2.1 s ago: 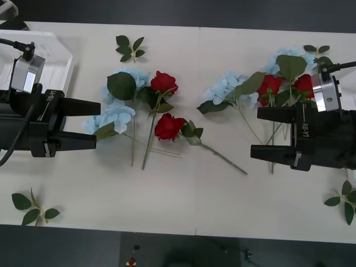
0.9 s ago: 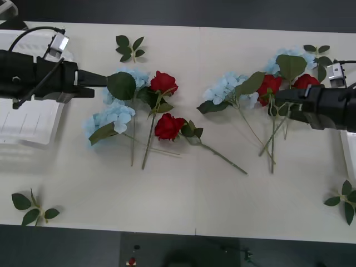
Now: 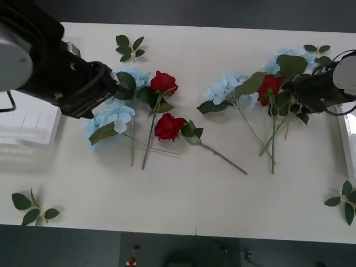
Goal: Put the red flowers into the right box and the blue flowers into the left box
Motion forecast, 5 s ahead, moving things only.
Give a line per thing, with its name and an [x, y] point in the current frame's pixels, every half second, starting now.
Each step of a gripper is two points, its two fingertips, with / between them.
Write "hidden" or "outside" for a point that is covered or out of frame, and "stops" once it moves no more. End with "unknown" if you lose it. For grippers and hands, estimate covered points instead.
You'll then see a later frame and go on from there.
blue hydrangea: [121, 127] [121, 127] [119, 128] [108, 131] [107, 124] [92, 105] [47, 71] [18, 64] [8, 56] [2, 34] [4, 45]
blue hydrangea: [290, 82] [290, 82] [296, 81] [297, 76] [293, 72] [285, 82] stops
red rose: [293, 109] [293, 109] [291, 107] [289, 103] [290, 103] [289, 116] [286, 111] [286, 110] [286, 111] stops
red rose: [271, 115] [271, 115] [271, 114] [268, 111] [266, 107] [266, 112] stops
left gripper: [126, 90]/[92, 116] [124, 108]/[96, 132] [120, 118]/[97, 141] [105, 127]/[96, 137] [103, 127]/[99, 131] [92, 110]/[89, 113] [46, 82]/[42, 85] outside outside outside outside
right gripper: [283, 87]/[301, 111] [281, 86]/[301, 110] [285, 87]/[298, 105] [287, 83]/[294, 94] [287, 76]/[294, 91] [286, 80]/[301, 102] [289, 91]/[311, 115] [290, 97]/[310, 122] [288, 97]/[305, 118] [289, 99]/[298, 112] [290, 101]/[294, 107]

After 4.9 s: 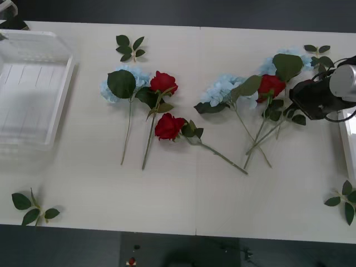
blue hydrangea: [1, 38] [19, 92] stops
blue hydrangea: [128, 103] [128, 103] [128, 103] [128, 103] [128, 103] [128, 103] [129, 101] [129, 96] [117, 85] [90, 85] [128, 81]
blue hydrangea: [286, 82] [286, 82] [286, 82] [286, 82] [286, 82] [286, 82] [286, 82] [287, 81] [296, 74] [311, 63] [318, 57]
red rose: [266, 112] [268, 113] [268, 113] [268, 113] [268, 113] [267, 113] [266, 113] [265, 112] [270, 107] [284, 96] [295, 98]
left gripper: outside outside [61, 77]/[44, 81] [113, 103]/[102, 111] [141, 112]/[128, 122] [136, 111]/[128, 118] [134, 111]/[129, 115] [133, 108]/[130, 110] [118, 97]/[117, 100] [86, 95]/[86, 98] [127, 94]/[127, 98]
right gripper: [290, 101]/[294, 107] outside outside [354, 87]/[355, 95] [305, 83]/[322, 85] [279, 99]/[291, 98] [270, 100]/[279, 101] [274, 93]/[279, 97] [283, 86]/[286, 89] [301, 75]/[302, 78] [305, 72]/[306, 75]

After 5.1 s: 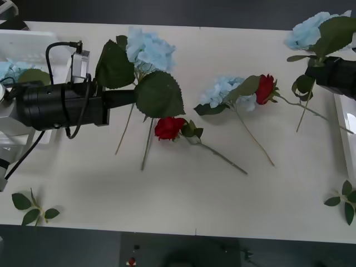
blue hydrangea: [139, 81] [140, 50] [72, 63] [4, 77] [10, 84] [16, 90] [19, 95] stops
blue hydrangea: [319, 56] [313, 52] [305, 71] [296, 91] [295, 89] [293, 86] [295, 79] [304, 64] [304, 68] [284, 79] [241, 86]
red rose: [298, 99] [296, 103] [289, 113] [283, 122] stops
left gripper: [139, 95]/[139, 98] [139, 64]/[139, 68] outside outside outside outside [138, 93]/[140, 98] [121, 94]/[132, 104] [105, 112]/[109, 130] [135, 135]/[135, 157] [187, 135]/[192, 155]
right gripper: [305, 71]/[306, 75] [300, 68]/[300, 72] [299, 78]/[300, 82] [298, 87]/[300, 91] [292, 89]/[295, 93] [287, 92]/[290, 95] [287, 86]/[290, 90] [296, 70]/[297, 73] [300, 80]/[300, 83] [286, 96]/[286, 99] [249, 103]/[249, 107]

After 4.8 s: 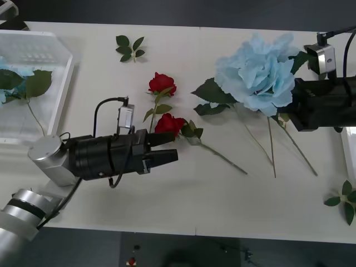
blue hydrangea: [256, 87] [219, 85] [201, 72] [197, 71] [180, 65] [81, 31] [8, 45] hidden hidden [17, 74] [21, 77]
left gripper: [174, 136]/[178, 155] [205, 133]/[213, 154] [220, 133]/[230, 153] [232, 135]/[236, 142] [228, 124]/[230, 128] [145, 77]/[148, 81] [31, 51]/[34, 56] outside outside outside outside
right gripper: [264, 105]/[264, 108] [228, 102]/[228, 106] [210, 91]/[210, 95] [206, 89]/[206, 93] [203, 83]/[203, 95] [200, 77]/[201, 101] [222, 85]/[213, 100] [225, 92]/[217, 103] [228, 100]/[222, 105] [271, 102]/[269, 107] [279, 123]/[277, 127]

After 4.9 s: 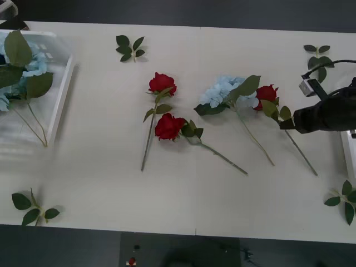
red rose: [282, 122] [282, 122] [290, 114] [294, 109] hidden hidden hidden hidden hidden hidden hidden
red rose: [158, 112] [158, 112] [158, 112] [158, 112] [158, 112] [153, 111] [154, 78] [139, 60] [176, 63] [219, 61] [226, 60]
left gripper: outside [98, 65]/[98, 69] [134, 90]/[127, 97] [156, 109]/[145, 115] [157, 116]/[146, 120] [152, 116]/[149, 118] [154, 89]/[151, 92] [137, 70]/[137, 74] [177, 86]/[178, 91] [226, 81]/[229, 86] [235, 79]/[238, 84]
right gripper: [281, 122]/[279, 127] [269, 123]/[267, 127] [283, 114]/[282, 117] [291, 108]/[290, 111] outside outside [284, 95]/[284, 98] [247, 91]/[247, 95] [261, 110]/[261, 125] [237, 126]/[235, 147] [223, 126]/[219, 146]

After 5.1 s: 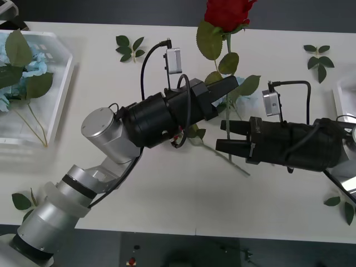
red rose: [226, 60] [226, 60] [224, 58] [228, 56] hidden hidden hidden [352, 103] stops
left gripper: [235, 79]/[238, 84] [235, 79]/[238, 84] [234, 77]/[236, 82] [234, 74]/[239, 81] [166, 70]/[166, 86] [121, 69]/[115, 91] [165, 81]/[151, 101] [201, 95]/[181, 112] [201, 115]/[182, 127] [201, 131]/[187, 143] [198, 138]/[190, 147]
right gripper: [221, 125]/[216, 145] [212, 128]/[209, 139] [211, 131]/[210, 135] [215, 126]/[214, 130] outside outside outside outside [260, 115]/[260, 118] [239, 116]/[237, 119] [225, 115]/[222, 118]

